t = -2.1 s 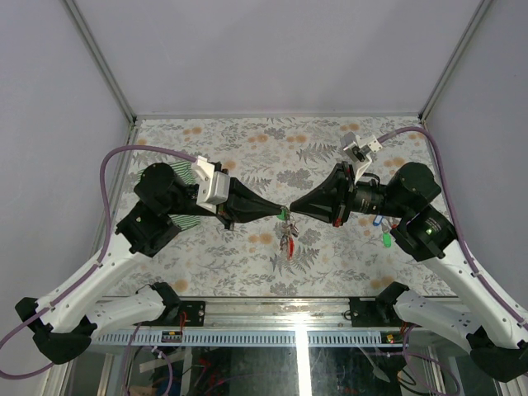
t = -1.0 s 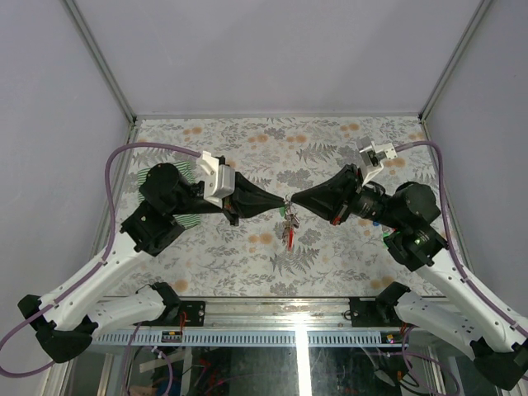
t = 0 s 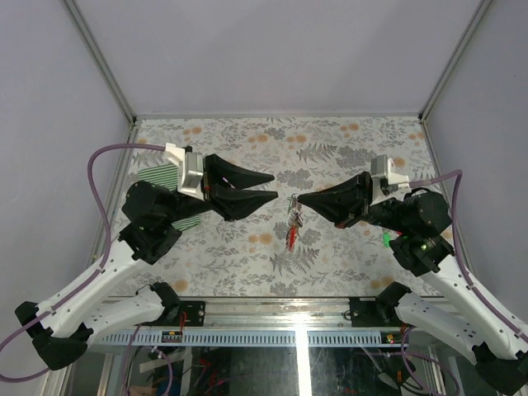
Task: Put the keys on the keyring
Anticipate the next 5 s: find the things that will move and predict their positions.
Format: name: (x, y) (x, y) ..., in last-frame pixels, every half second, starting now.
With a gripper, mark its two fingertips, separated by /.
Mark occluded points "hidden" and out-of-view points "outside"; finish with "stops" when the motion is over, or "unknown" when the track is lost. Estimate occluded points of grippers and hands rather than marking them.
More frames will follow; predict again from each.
keyring holder with red grip: (293, 224) (297, 223) (296, 224) (296, 224) (290, 228) (283, 239) (275, 246) stops
key with green tag: (291, 205) (294, 204) (295, 207) (295, 207) (286, 210) (279, 222) (273, 227) stops
robot's left gripper: (275, 177)/(278, 191) (289, 180)/(290, 194) (296, 189)/(296, 197) (298, 195)/(298, 196) (291, 199)/(291, 200) (281, 221)/(281, 222) stops
robot's right gripper: (300, 196)/(300, 196) (302, 195)/(302, 195) (302, 197)/(302, 197) (302, 197)/(302, 197) (314, 208)/(316, 194) (295, 218)/(296, 204) (286, 223)/(285, 210) (278, 228)/(277, 219) (277, 225)/(277, 215) stops

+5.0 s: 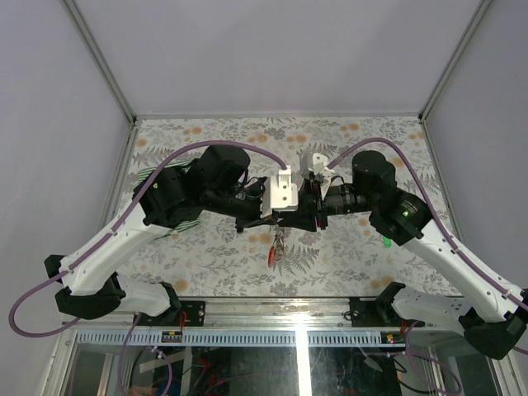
keyring holder with red grip: (276, 246) (281, 242) (285, 246) (289, 249) (292, 251) (294, 251) (296, 244) (297, 234) (299, 226) (301, 229) (304, 236)
key with green tag: (272, 227) (273, 226) (278, 226) (282, 228) (287, 230) (287, 230) (289, 226) (292, 220) (294, 211) (295, 211) (297, 216)
robot's left gripper: (277, 221)/(277, 222) (277, 218)/(277, 221) (269, 211)/(270, 227) (284, 216)/(284, 231) (288, 221)/(287, 229) (289, 225)/(289, 226) (290, 220)/(290, 221) (294, 216)/(294, 217) (294, 204)/(294, 206) (286, 197)/(289, 211) (296, 200)/(297, 207)
robot's right gripper: (278, 223)/(278, 216) (278, 220)/(278, 220) (288, 221)/(288, 221) (291, 224)/(291, 224) (293, 224)/(293, 224) (295, 222)/(295, 222) (296, 213)/(296, 213) (298, 203)/(298, 203) (302, 192)/(302, 192) (304, 196)/(304, 196) (303, 205)/(303, 205)

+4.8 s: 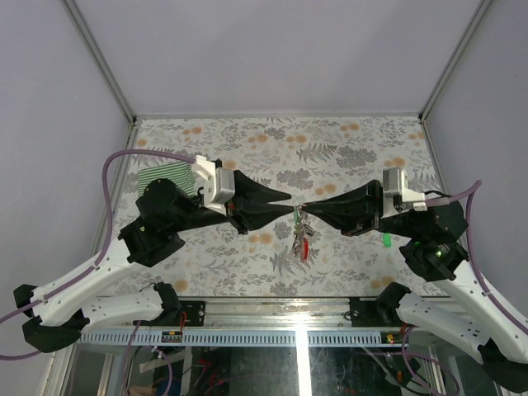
keyring holder with red grip: (304, 236) (304, 237) (302, 237) (301, 236) (298, 238) (288, 242) (282, 245) (284, 246) (288, 245) (292, 245) (290, 236)
key with green tag: (296, 216) (298, 217) (297, 220) (298, 220) (293, 219) (282, 224) (278, 227) (280, 227) (285, 228) (289, 228) (291, 220)
robot's left gripper: (293, 197)/(295, 206) (298, 203)/(299, 214) (298, 203)/(299, 215) (303, 210)/(303, 211) (299, 213)/(299, 214) (286, 219)/(286, 220) (283, 221)/(283, 222) (282, 222)/(282, 223) (283, 222)/(283, 223) (274, 214)/(275, 226) (285, 206)/(287, 220)
robot's right gripper: (303, 204)/(303, 204) (303, 206)/(303, 206) (303, 206)/(303, 206) (303, 205)/(303, 205) (309, 213)/(310, 201) (294, 219)/(295, 204) (288, 224)/(288, 215) (287, 225)/(287, 216) (286, 222)/(286, 222) (296, 219)/(296, 219) (297, 209)/(297, 209)

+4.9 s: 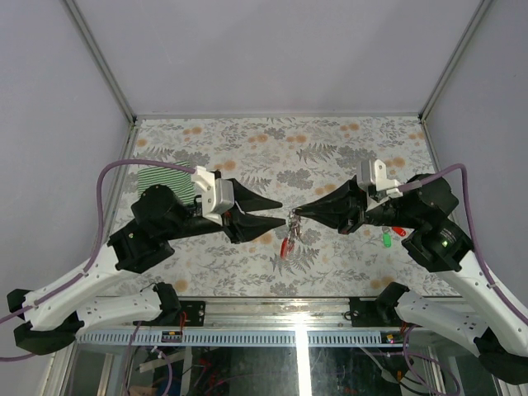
keyring holder with red grip: (290, 236) (292, 238) (294, 235) (288, 232) (290, 228) (297, 217) (295, 217) (291, 217) (286, 218) stops
key with green tag: (291, 220) (292, 222) (291, 223) (291, 216) (291, 208) (293, 203) (289, 203) stops
robot's left gripper: (284, 207)/(287, 220) (289, 203)/(291, 217) (293, 208)/(294, 216) (293, 208)/(293, 209) (293, 205)/(293, 206) (295, 200)/(296, 200) (292, 196)/(292, 197) (289, 197)/(290, 198) (287, 198)/(288, 198) stops
robot's right gripper: (297, 209)/(297, 209) (297, 208)/(297, 208) (298, 208)/(298, 208) (298, 205)/(298, 205) (295, 194)/(295, 194) (293, 184)/(293, 184) (293, 185)/(293, 185) (292, 188)/(292, 188) stops

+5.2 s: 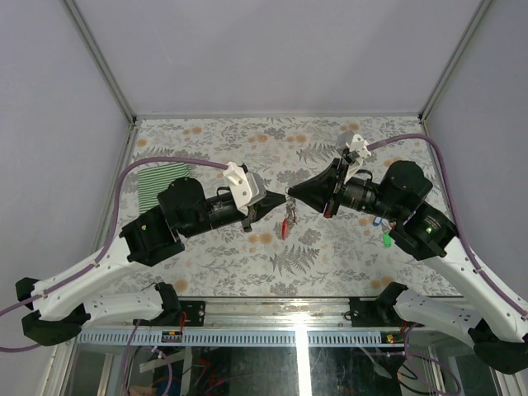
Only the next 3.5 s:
keyring holder with red grip: (288, 218) (294, 221) (297, 222) (300, 223) (303, 224) (296, 227) (295, 230) (293, 233)
key with green tag: (288, 203) (285, 205) (291, 209) (296, 212) (301, 215) (285, 212) (275, 211) (266, 210)
robot's left gripper: (287, 199)/(287, 200) (278, 191)/(282, 199) (281, 196)/(290, 211) (260, 176)/(277, 187) (244, 174)/(263, 185) (237, 178)/(257, 187) (215, 175)/(242, 179) (186, 176)/(216, 173)
robot's right gripper: (289, 189)/(289, 189) (291, 190)/(291, 190) (312, 191)/(312, 191) (339, 203)/(339, 203) (309, 208)/(309, 208) (273, 213)/(275, 211) (276, 208)/(295, 195) (329, 185)/(359, 175)

